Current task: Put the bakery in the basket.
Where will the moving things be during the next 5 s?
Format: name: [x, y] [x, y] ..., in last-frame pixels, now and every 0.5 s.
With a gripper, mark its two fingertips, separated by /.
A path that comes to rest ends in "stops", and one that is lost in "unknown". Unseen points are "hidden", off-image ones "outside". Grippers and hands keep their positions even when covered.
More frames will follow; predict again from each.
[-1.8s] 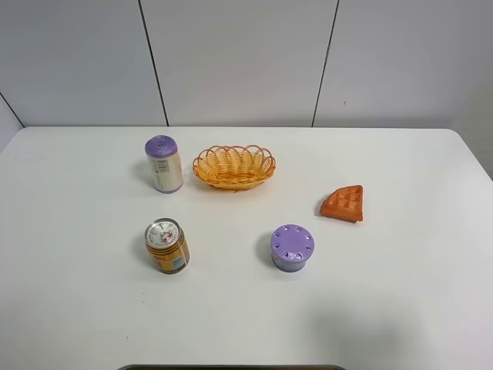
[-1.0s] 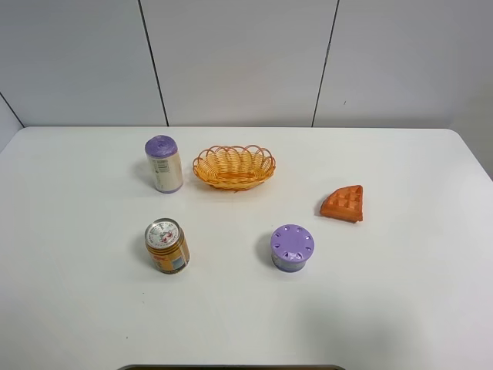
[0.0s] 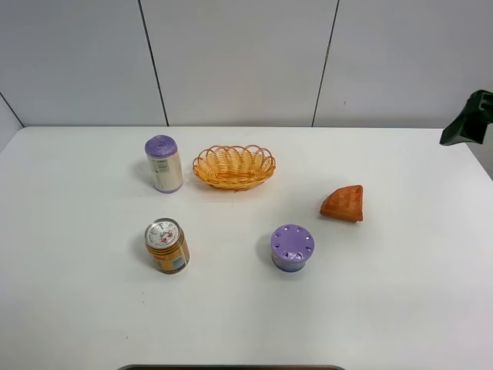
orange-brown waffle wedge: [344, 204] [344, 204] [344, 204] [344, 204] [344, 204] [344, 204] [345, 204] [348, 203] [354, 194] [318, 145] [288, 129]
black robot gripper: [441, 144]/[491, 163] [411, 158]/[477, 181] [385, 167]/[439, 195] [336, 161]/[389, 179] [327, 179]/[378, 195] [321, 195]/[370, 209] [320, 203]/[365, 214] [328, 204]/[366, 210] [333, 196]/[372, 201] [297, 146]/[340, 151] [267, 130]/[311, 134]

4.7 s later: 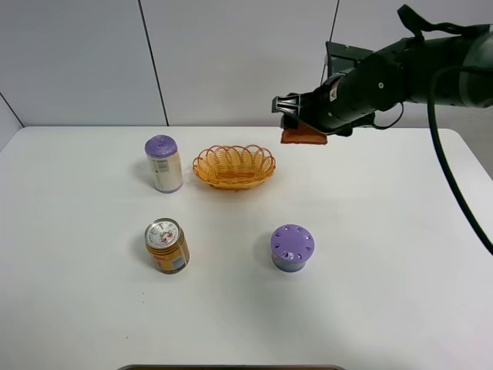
orange-brown waffle wedge: [305, 128] [278, 130] [252, 132] [231, 135] [232, 146] [233, 157] [234, 163] stops
black robot gripper: [283, 128]/[329, 133] [258, 132]/[301, 135] [233, 136]/[273, 137] [214, 141]/[251, 140] [215, 152]/[253, 150] [216, 163]/[254, 160] [217, 167]/[257, 163] [217, 161]/[264, 155] [217, 156]/[270, 148] [234, 98]/[302, 91] [260, 49]/[342, 41]

